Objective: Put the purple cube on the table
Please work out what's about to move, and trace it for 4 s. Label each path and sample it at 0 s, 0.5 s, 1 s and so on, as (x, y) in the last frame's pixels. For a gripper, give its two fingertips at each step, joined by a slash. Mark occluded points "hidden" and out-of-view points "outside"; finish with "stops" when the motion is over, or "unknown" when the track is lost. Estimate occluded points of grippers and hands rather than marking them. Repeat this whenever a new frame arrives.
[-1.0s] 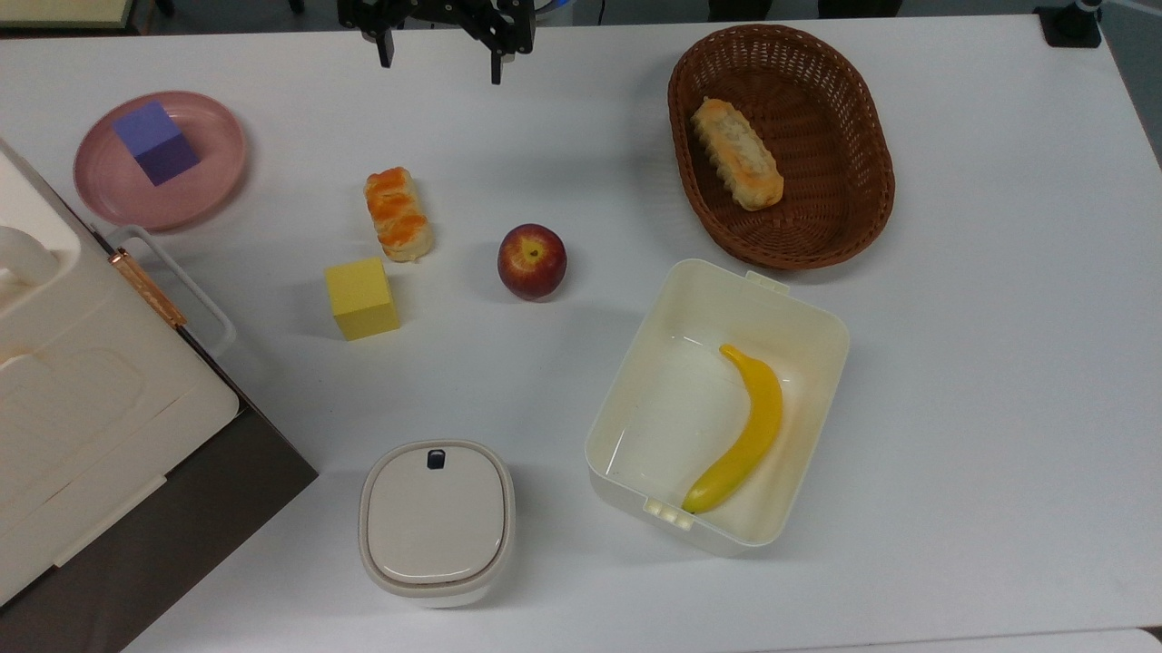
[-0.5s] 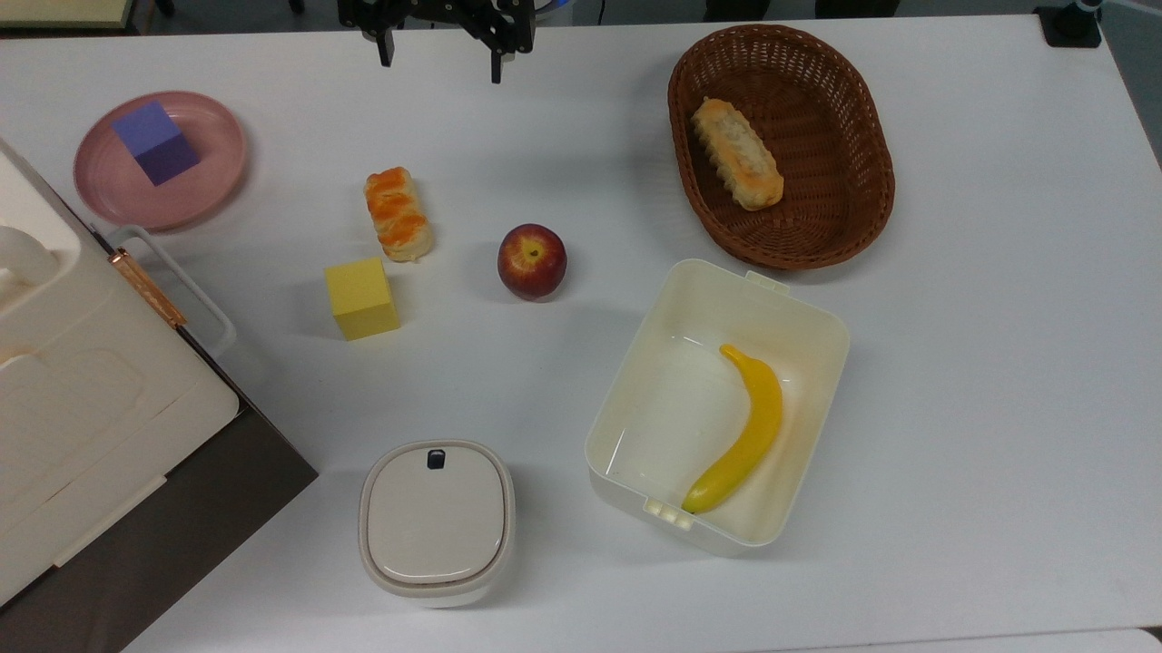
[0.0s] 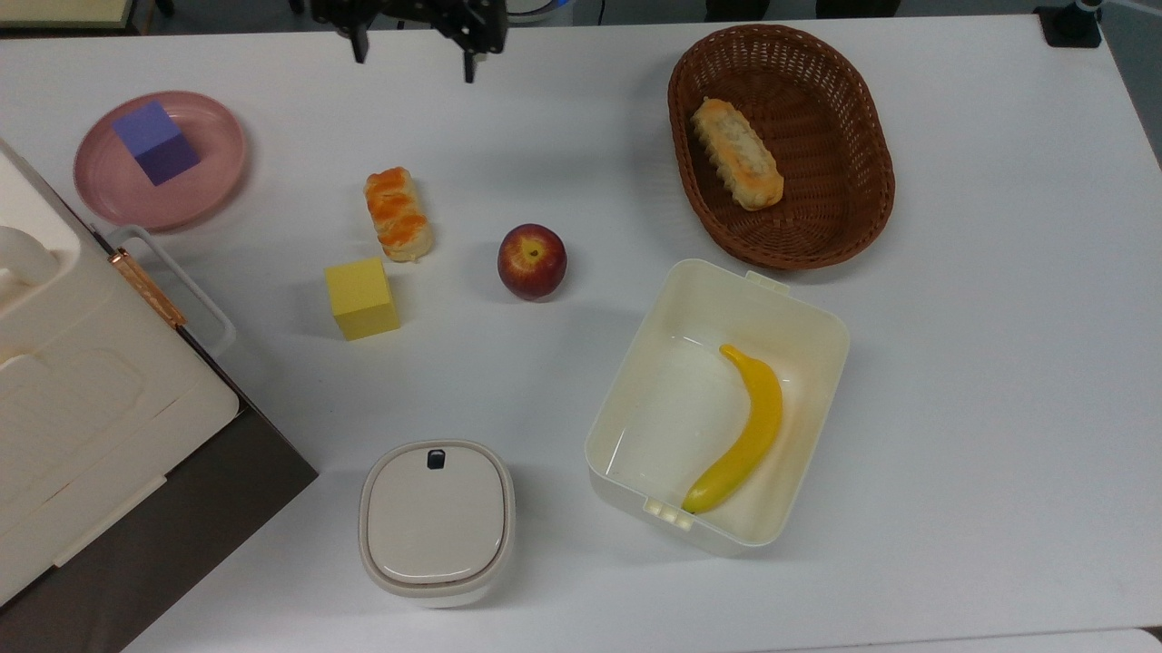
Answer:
purple cube: (156, 143) (156, 143) (156, 143) (156, 143) (156, 141) (176, 149) (246, 190) (285, 235) (283, 268)
black robot gripper: (360, 62)/(468, 82) (222, 53)/(331, 61) (138, 84)/(237, 77) (107, 124)/(197, 108) (118, 153)/(195, 137) (145, 164)/(210, 152) (198, 183)/(277, 173) (260, 200)/(352, 198) (309, 210)/(407, 218)

